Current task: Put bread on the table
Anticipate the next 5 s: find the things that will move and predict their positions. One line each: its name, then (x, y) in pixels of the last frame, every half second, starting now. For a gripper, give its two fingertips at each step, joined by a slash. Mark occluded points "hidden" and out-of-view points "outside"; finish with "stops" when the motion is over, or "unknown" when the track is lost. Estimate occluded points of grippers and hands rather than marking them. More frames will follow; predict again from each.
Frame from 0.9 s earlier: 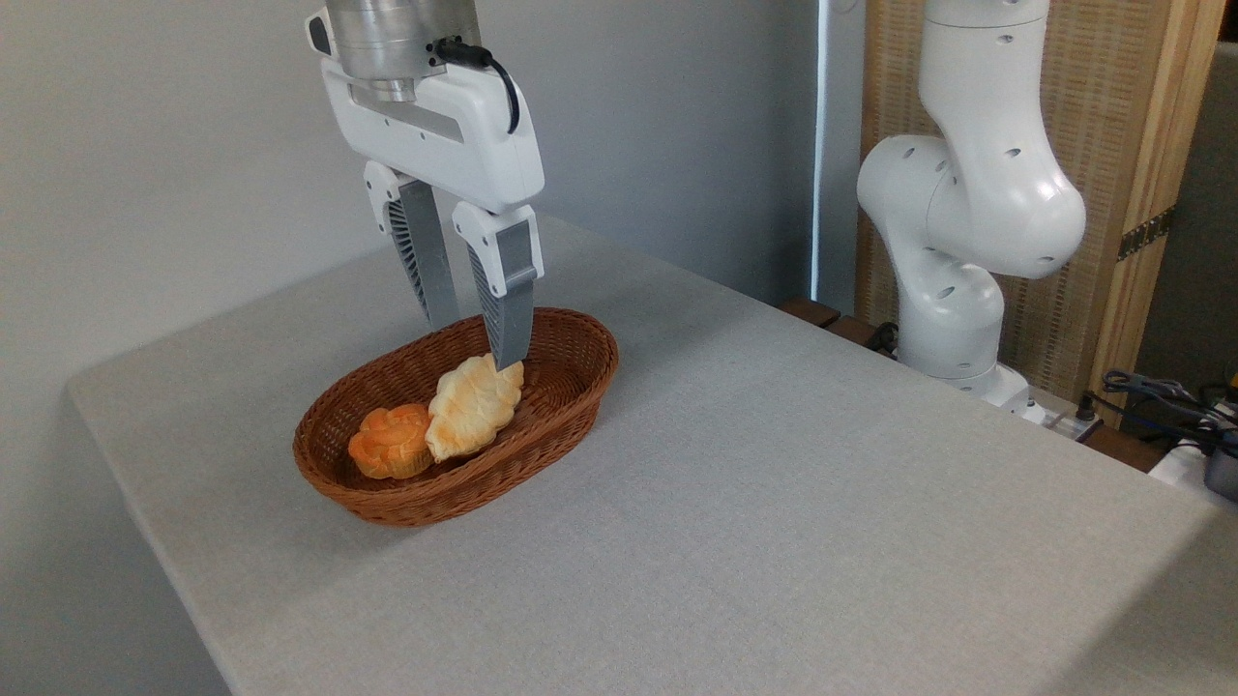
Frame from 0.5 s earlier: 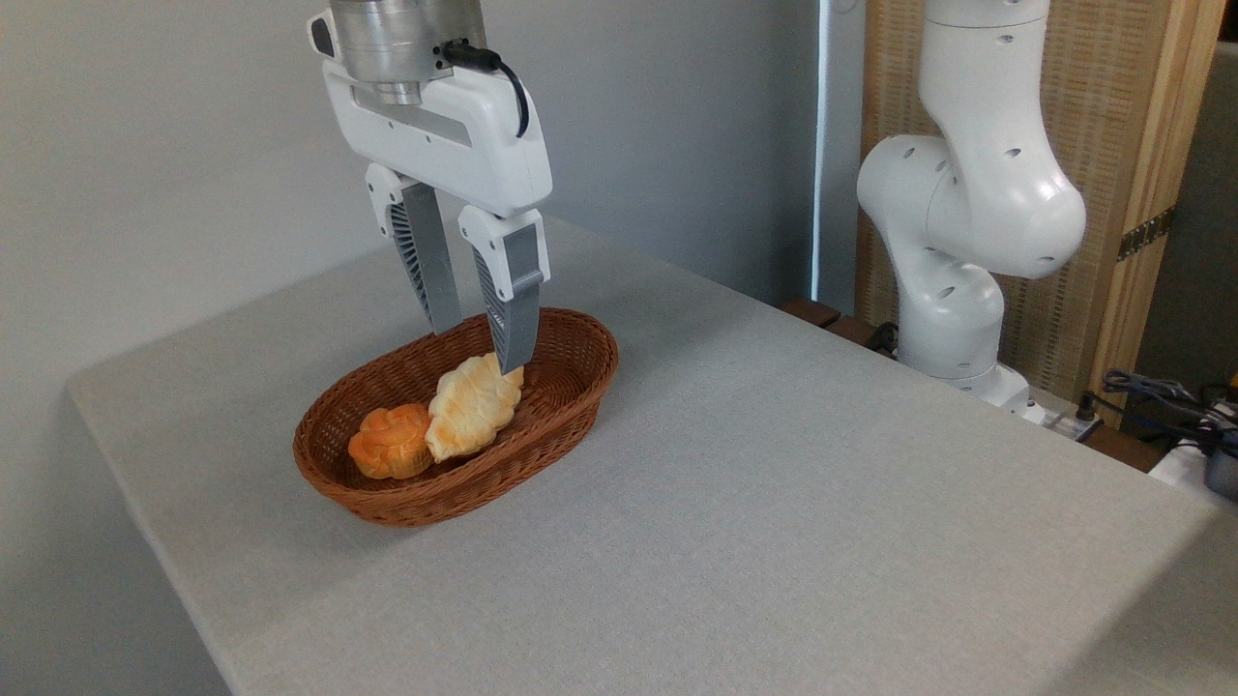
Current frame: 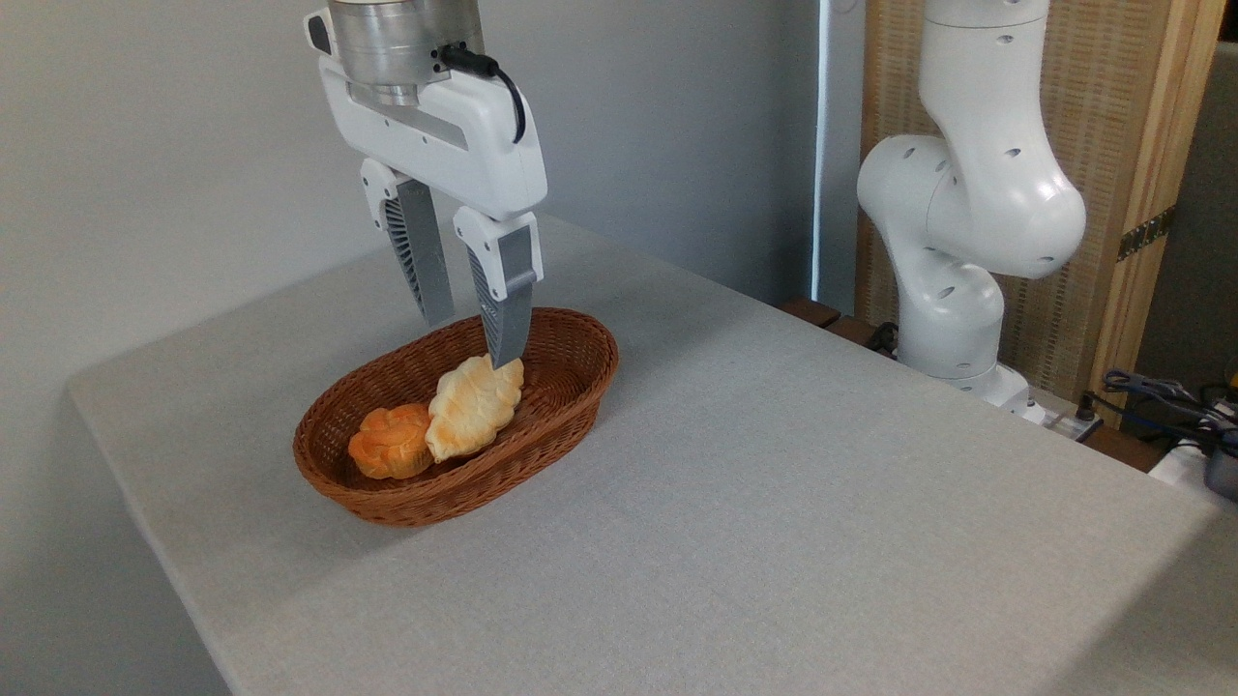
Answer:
pale leaf-shaped bread: (472, 406) (472, 406) (472, 408) (470, 407) (468, 406) (458, 414) (449, 421) (447, 421) (447, 420) (470, 400) (494, 413)
robot gripper: (439, 321)/(507, 363) (437, 341)/(494, 384) (449, 366)/(497, 408) (452, 386)/(496, 421) (457, 392)/(487, 417) (447, 390)/(474, 411) (437, 389)/(460, 406) (437, 389)/(458, 404) (437, 389)/(455, 400) (463, 368)/(478, 378) (491, 375)/(507, 387)

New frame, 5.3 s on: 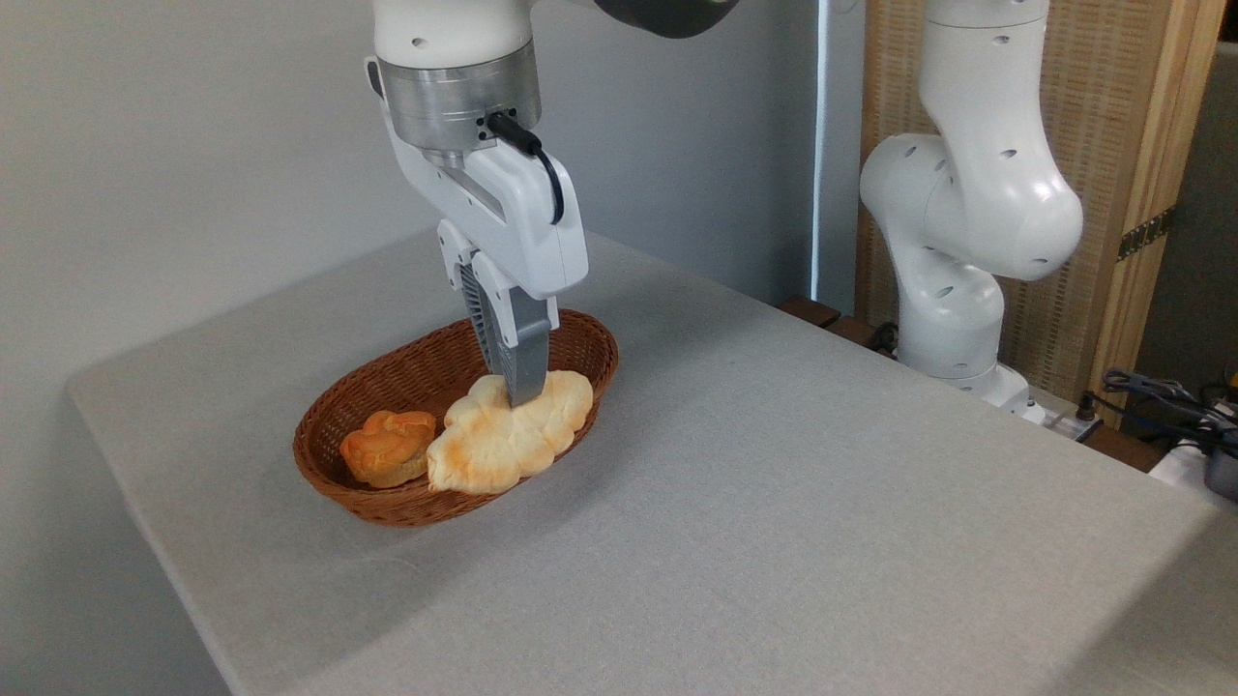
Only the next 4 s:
pale leaf-shaped bread: (509, 433) (511, 486) (503, 565) (489, 578) stops
robot gripper: (509, 391)/(526, 404) (507, 385)/(539, 412) (495, 369)/(547, 420) (482, 358)/(536, 410) (443, 330)/(504, 380) (440, 328)/(502, 378) (433, 324)/(498, 374) (433, 324)/(496, 373) (443, 328)/(505, 373)

